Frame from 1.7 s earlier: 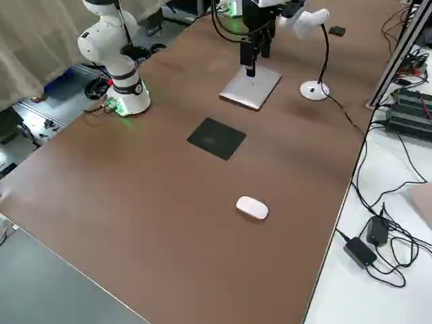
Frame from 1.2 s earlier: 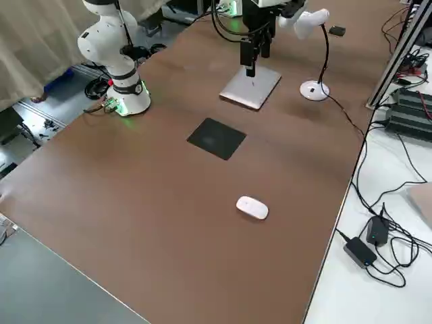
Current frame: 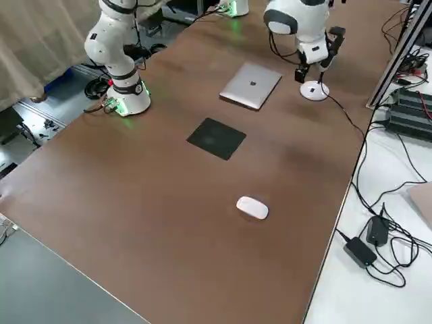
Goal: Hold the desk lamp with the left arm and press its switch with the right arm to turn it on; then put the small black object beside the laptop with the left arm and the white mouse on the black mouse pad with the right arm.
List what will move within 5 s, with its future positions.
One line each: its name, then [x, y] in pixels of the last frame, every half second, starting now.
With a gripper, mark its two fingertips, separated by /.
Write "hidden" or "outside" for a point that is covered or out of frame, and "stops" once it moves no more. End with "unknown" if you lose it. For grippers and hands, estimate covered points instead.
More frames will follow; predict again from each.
robot's left gripper: [331, 5]/[343, 2] [321, 42]/[333, 40] [321, 60]/[331, 57] [318, 67]/[328, 65] [318, 72]/[328, 70] [317, 75]/[326, 73] [319, 77]/[325, 76] [319, 79]/[322, 79] stops
robot's right gripper: [302, 81]/[312, 65] [311, 82]/[314, 79] [310, 80]/[311, 80] [311, 82]/[311, 82] [317, 82]/[317, 81] [317, 86]/[317, 85] [312, 88]/[312, 88] stops

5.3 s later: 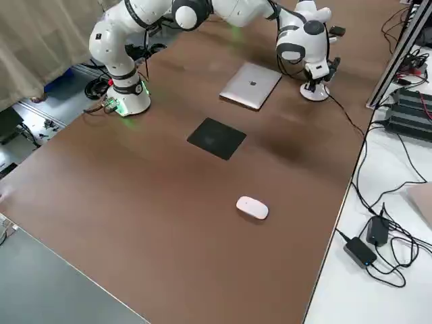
robot's left gripper: [318, 80]/[320, 79] [318, 80]/[320, 79] [318, 80]/[320, 79] [318, 80]/[320, 79] [318, 80]/[320, 79] [318, 80]/[320, 79] [317, 80]/[322, 79] [311, 77]/[323, 74] [312, 68]/[323, 65] [322, 52]/[331, 48] [334, 28]/[341, 24]
robot's right gripper: [313, 90]/[313, 90] [315, 88]/[315, 87] [314, 88]/[315, 88] [314, 90]/[314, 90] [313, 87]/[313, 87] [311, 83]/[312, 83] [313, 101]/[318, 93] [301, 140]/[308, 124] [278, 186]/[285, 165] [258, 210]/[263, 187] [254, 212]/[259, 190]

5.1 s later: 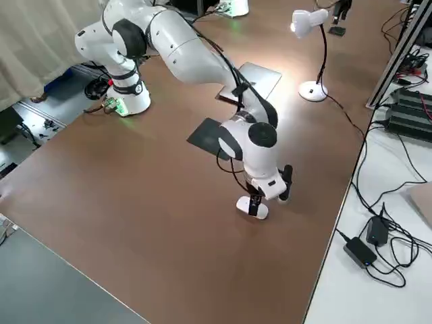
white computer mouse: [252, 207] [252, 207] [252, 207] [253, 204] [259, 186] [262, 167] [256, 144] [242, 142] [229, 140] [218, 138] [217, 139]
small black box: [337, 31] [337, 31] [337, 31] [337, 31] [337, 31] [337, 31] [333, 33] [314, 40] [296, 48] [280, 55] [278, 57]
robot's left gripper: [336, 23]/[343, 18] [344, 11]/[348, 5] [339, 30]/[344, 24] [339, 31]/[343, 25] [336, 32]/[340, 25] [335, 33]/[339, 26] [336, 33]/[339, 28] [330, 34]/[333, 29] [299, 48]/[303, 42] [277, 58]/[280, 52] [272, 63]/[276, 56]
robot's right gripper: [254, 213]/[259, 191] [249, 218]/[255, 197] [249, 217]/[254, 197] [251, 215]/[254, 200] [257, 208]/[260, 194] [260, 172]/[265, 158] [252, 149]/[257, 137] [230, 142]/[235, 131] [216, 145]/[222, 135] [214, 145]/[220, 134] [213, 145]/[221, 130]

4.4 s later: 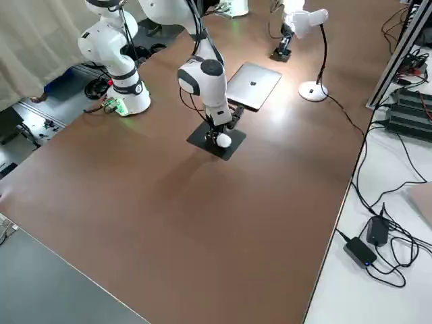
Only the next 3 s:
robot's left gripper: [280, 57]/[284, 50] [271, 62]/[275, 56] [274, 63]/[279, 55] [285, 50]/[290, 43] [312, 16]/[319, 9] outside outside
robot's right gripper: [214, 145]/[220, 135] [212, 145]/[220, 132] [230, 129]/[237, 112] [249, 90]/[257, 71] [252, 82]/[261, 64] [249, 85]/[260, 67] [248, 87]/[260, 69]

